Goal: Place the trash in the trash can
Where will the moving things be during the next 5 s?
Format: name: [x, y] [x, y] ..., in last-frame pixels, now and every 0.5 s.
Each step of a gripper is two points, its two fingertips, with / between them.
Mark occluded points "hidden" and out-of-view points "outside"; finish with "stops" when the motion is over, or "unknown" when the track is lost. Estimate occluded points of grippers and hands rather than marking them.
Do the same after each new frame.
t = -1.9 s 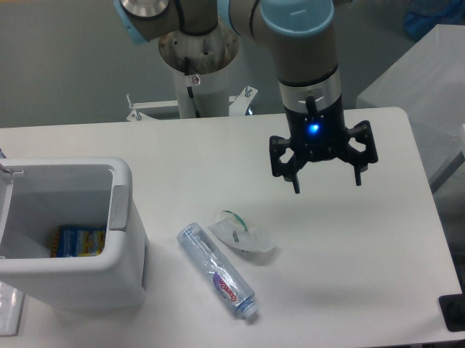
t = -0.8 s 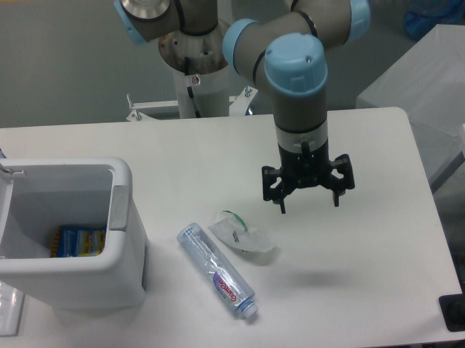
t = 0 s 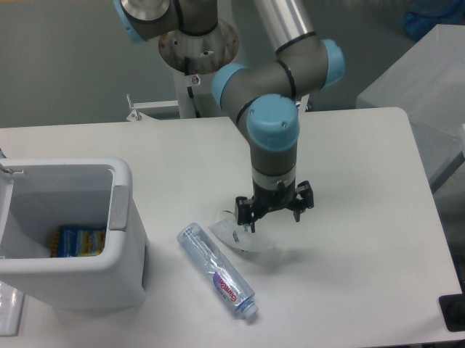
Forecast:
white and green plastic wrapper: [242, 234] [242, 234] [248, 236] [264, 242] [246, 232] [211, 213] [162, 198] [77, 202] [74, 243] stops
gripper: [296, 218]/[255, 228] [274, 231]/[235, 241] [253, 235]/[243, 238] [251, 238]/[249, 238] [272, 252]/[269, 253] [251, 211]/[248, 211] [136, 178]/[131, 177] [47, 177]/[42, 175] [63, 190]/[6, 175] [208, 200]/[147, 197] [281, 256]/[232, 264]

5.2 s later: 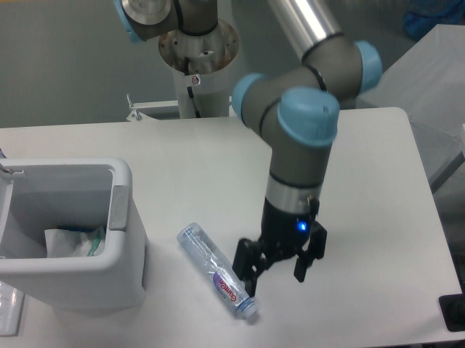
clear plastic bottle: [217, 270] [217, 270] [217, 270] [217, 270] [217, 270] [220, 266] [224, 262] [228, 260] [218, 251] [155, 216] [39, 214]
gripper: [298, 279]/[252, 292] [293, 296]/[252, 311] [285, 305]/[247, 322] [279, 307]/[243, 323] [274, 309]/[243, 323] [266, 310]/[245, 320] [259, 309]/[246, 315] [267, 314]/[253, 320] [268, 310]/[248, 315] [166, 263]/[137, 262] [26, 261]/outside

